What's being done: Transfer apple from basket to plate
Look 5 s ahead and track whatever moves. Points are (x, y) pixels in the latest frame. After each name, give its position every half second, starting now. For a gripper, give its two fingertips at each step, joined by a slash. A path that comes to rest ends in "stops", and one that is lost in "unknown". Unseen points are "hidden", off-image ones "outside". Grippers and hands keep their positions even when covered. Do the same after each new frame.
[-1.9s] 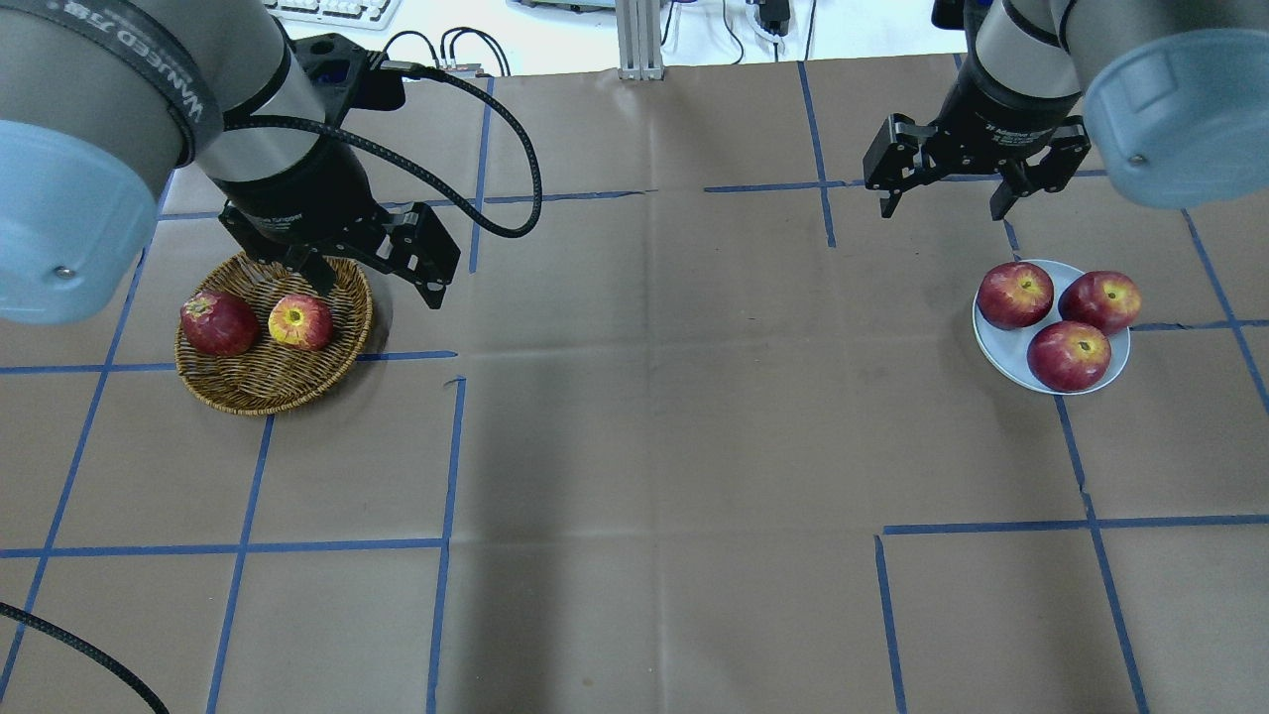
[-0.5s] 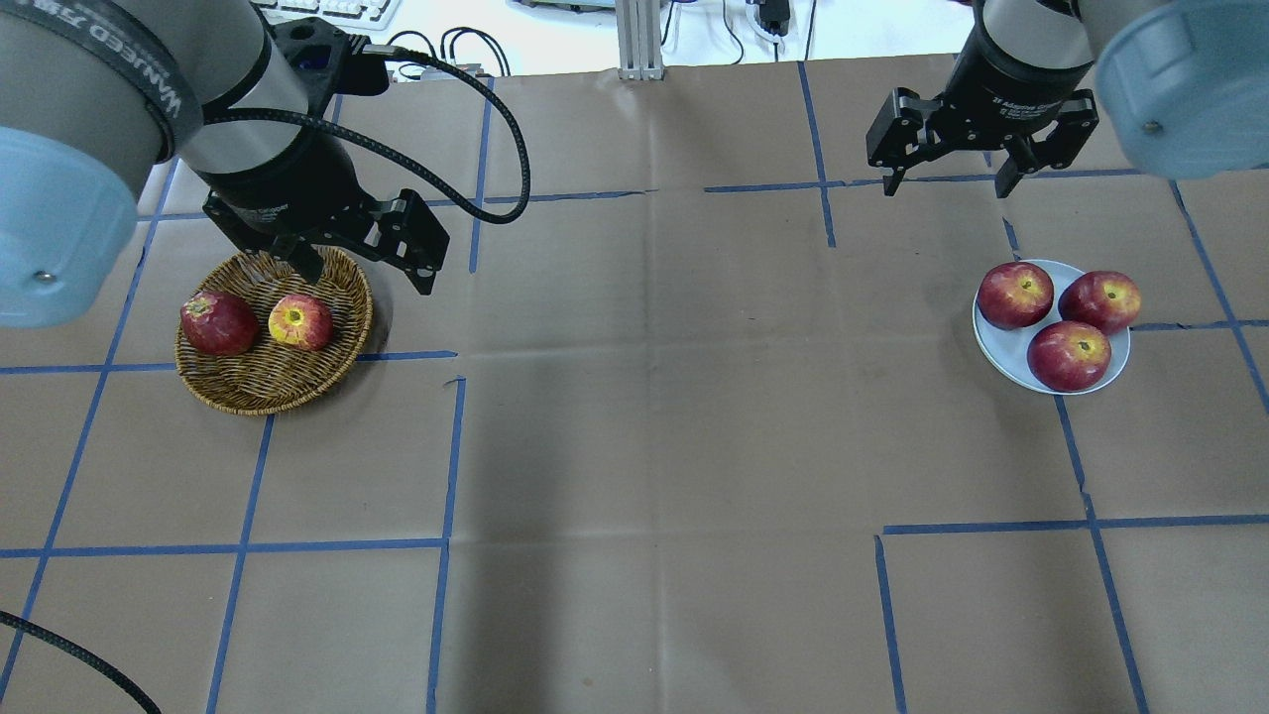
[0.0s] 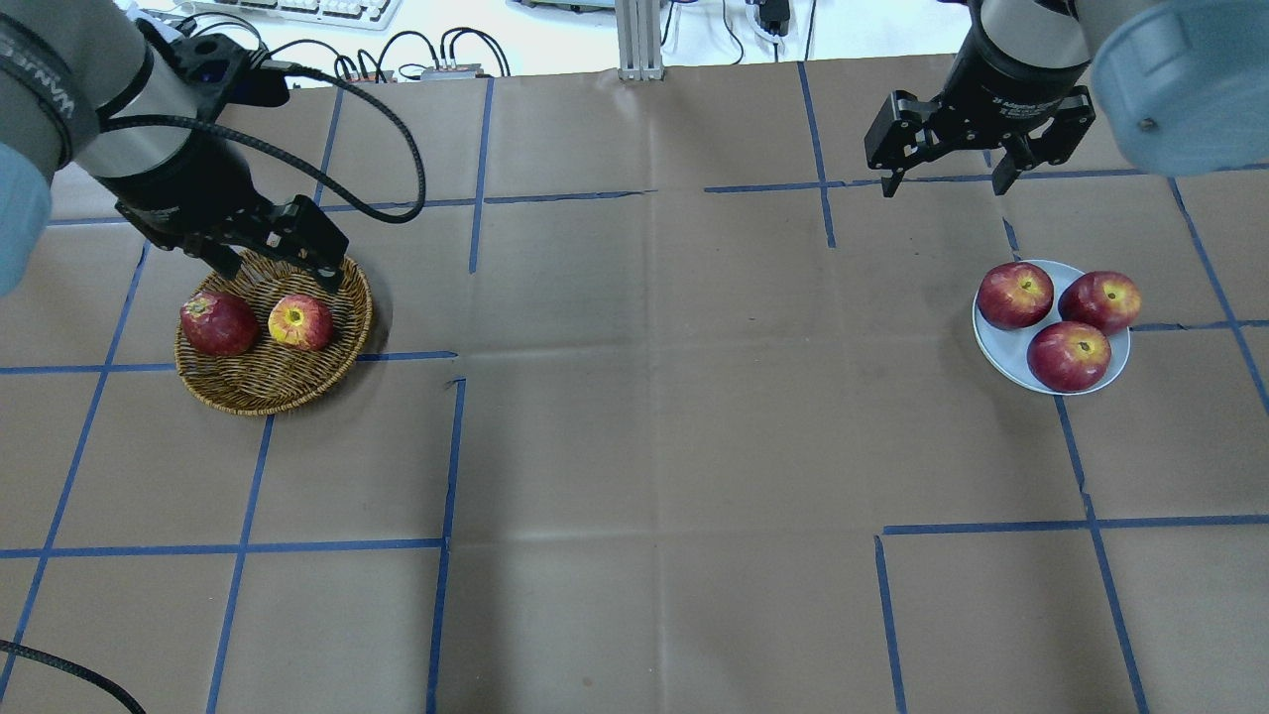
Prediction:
yellow-red apple: (299, 321) (299, 321) (299, 321) (299, 321) (299, 323) (300, 318) (342, 298) (500, 299) (591, 319) (653, 343) (651, 348)
robot's left gripper: (229, 277)/(320, 287) (254, 305)/(329, 317) (267, 297)/(334, 311) (264, 295)/(329, 308) (275, 314)/(334, 326) (287, 321)/(329, 328) (313, 287)/(357, 287) (475, 296)/(520, 291) (605, 327)/(648, 321) (628, 342)/(670, 336) (625, 349)/(670, 343)
robot's right gripper: (890, 182)/(990, 181) (888, 174)/(987, 171) (888, 173)/(988, 170) (887, 175)/(987, 173) (889, 190)/(989, 188) (891, 204)/(992, 202) (891, 210)/(992, 209) stops

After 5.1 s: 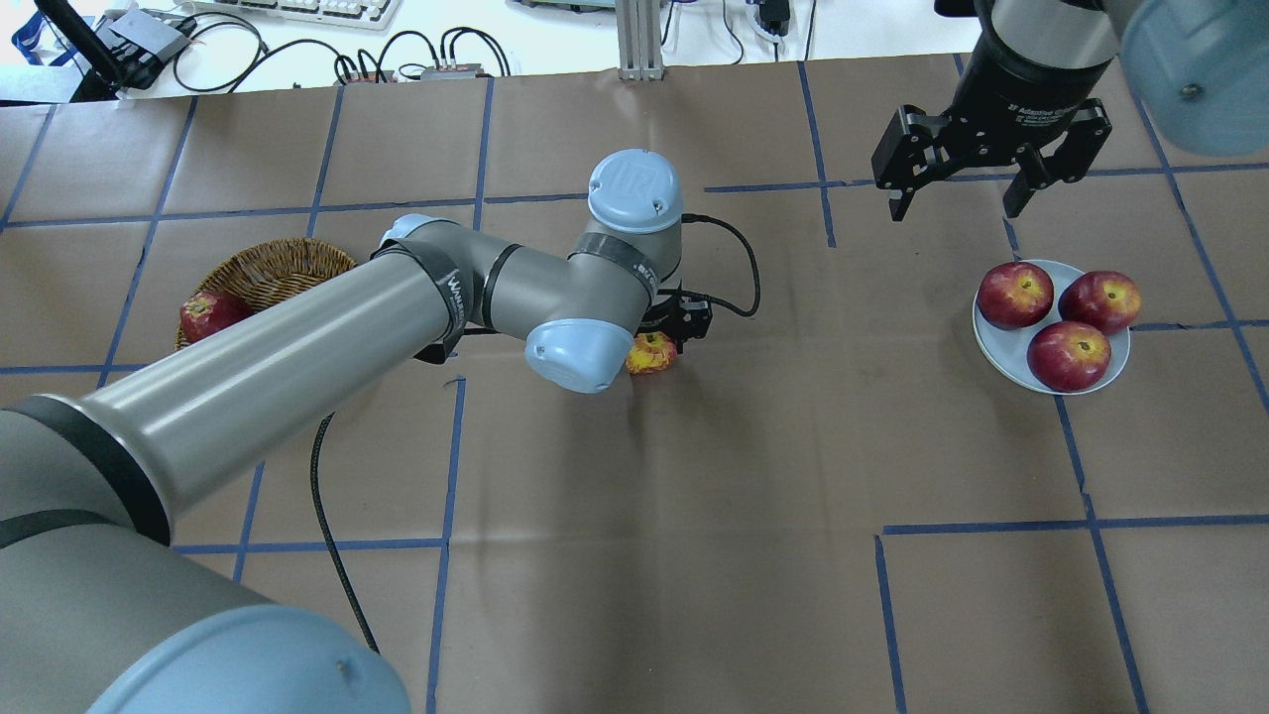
yellow-red apple: (650, 349) (649, 347) (648, 345) (646, 343) (646, 343) (646, 343) (646, 343) (648, 344) (651, 344) (665, 328) (739, 269)
robot's left gripper: (625, 349)/(671, 344) (614, 334)/(683, 325) (568, 286)/(647, 278) (472, 267)/(565, 259) (400, 269)/(498, 263) (363, 279)/(466, 273) (338, 279)/(443, 273) (322, 270)/(427, 267) stops
robot's right gripper: (898, 214)/(1002, 213) (900, 237)/(1005, 236) (893, 233)/(996, 232) (850, 233)/(949, 230) (744, 241)/(835, 237) (649, 277)/(729, 274) (616, 306)/(688, 302) (617, 332)/(686, 328) (619, 343)/(685, 339) (632, 332)/(675, 330) (702, 265)/(746, 264)

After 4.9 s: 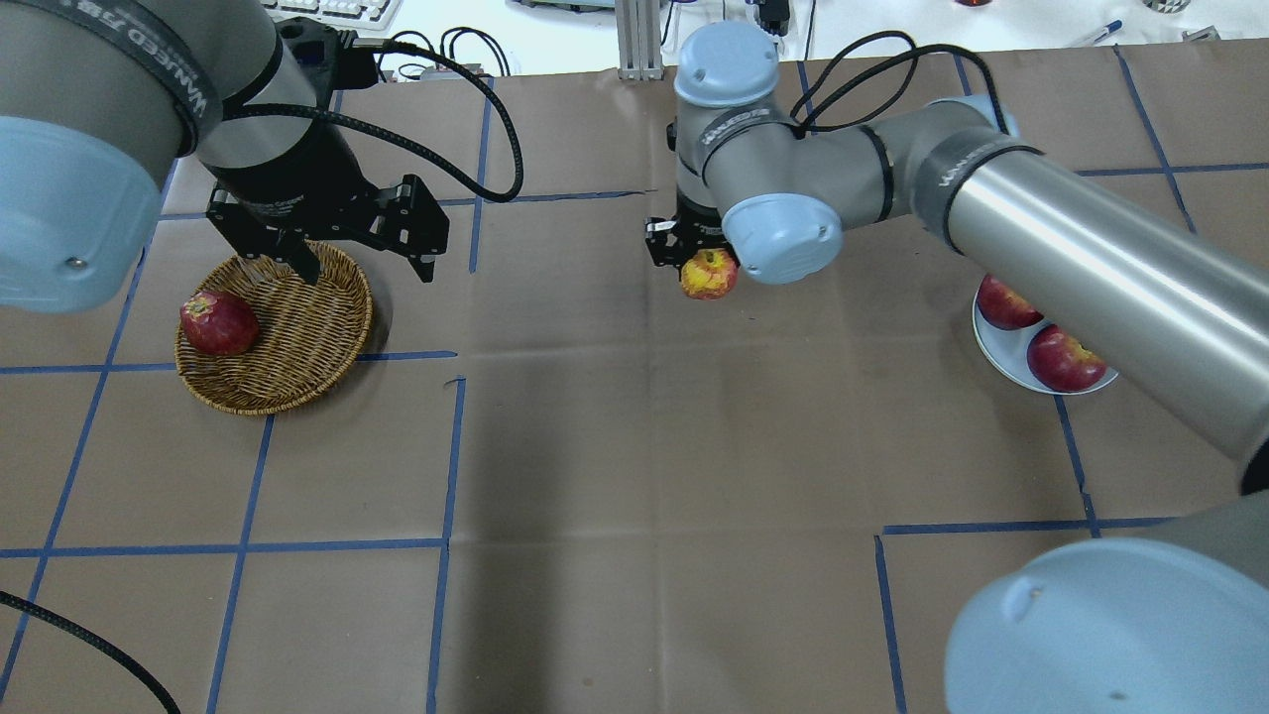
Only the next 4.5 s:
yellow-red apple: (708, 272) (911, 256) (1070, 262) (1100, 276) (1099, 283) (1095, 289) stops
robot's right gripper: (683, 273)/(726, 272) (857, 247)/(903, 244) (1038, 270)/(1082, 261) (1058, 283)/(1100, 274) (1055, 291)/(1096, 281) (1054, 295)/(1117, 280) (1052, 278)/(1122, 260) (1021, 226)/(1104, 209) (920, 206)/(1020, 195) (902, 209)/(1006, 198)

